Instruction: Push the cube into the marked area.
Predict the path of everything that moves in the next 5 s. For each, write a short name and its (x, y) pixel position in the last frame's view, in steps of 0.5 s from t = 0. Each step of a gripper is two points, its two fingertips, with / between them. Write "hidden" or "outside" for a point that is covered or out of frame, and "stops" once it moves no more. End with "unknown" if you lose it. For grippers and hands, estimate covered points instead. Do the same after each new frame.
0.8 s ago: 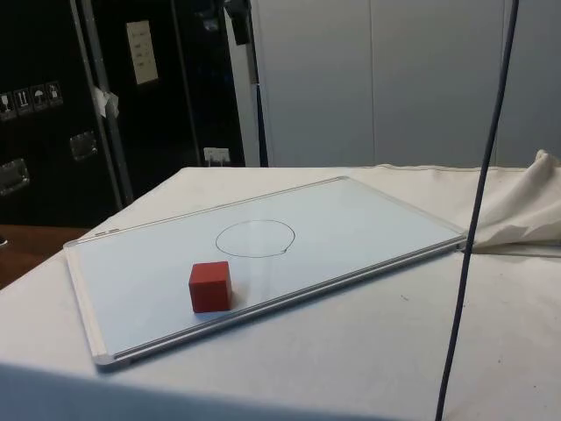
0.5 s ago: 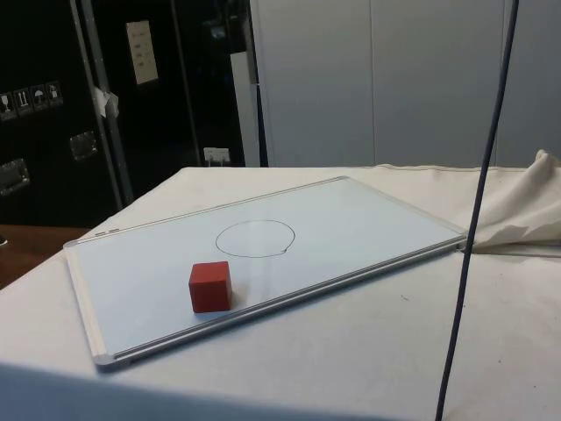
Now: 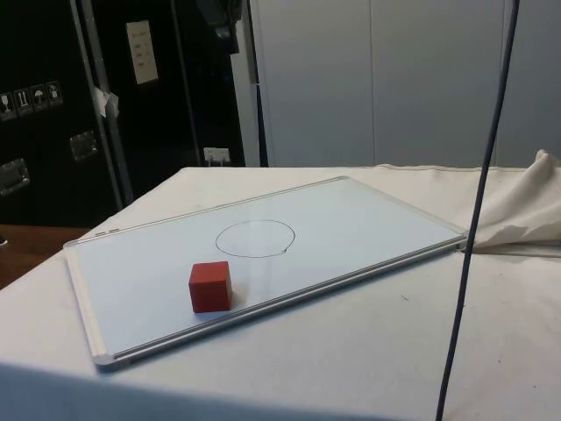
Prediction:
black robot gripper: (229, 53)/(231, 50) (209, 60)/(211, 57) (195, 85)/(197, 82) (179, 122)/(182, 119) (172, 169)/(175, 167) (170, 226)/(172, 223) (158, 270)/(161, 267) (152, 300)/(156, 297) (161, 316)/(163, 312) (172, 318)/(174, 314) (184, 322)/(187, 318)

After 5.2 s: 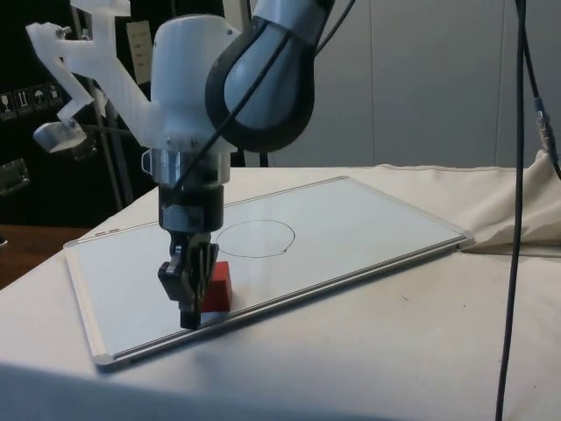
red cube: (210, 287) (213, 281) (217, 272) (221, 261) (226, 250) (232, 241) (238, 233) (240, 229) stops
black robot gripper: (189, 327)/(192, 323) (199, 313)/(202, 309) (206, 299)/(208, 296) (209, 286)/(212, 283) (214, 273)/(216, 271) (221, 263)/(223, 260) (225, 252)/(228, 250) (220, 241)/(222, 239) (213, 227)/(216, 224) (205, 206)/(207, 204) (200, 194)/(202, 191)

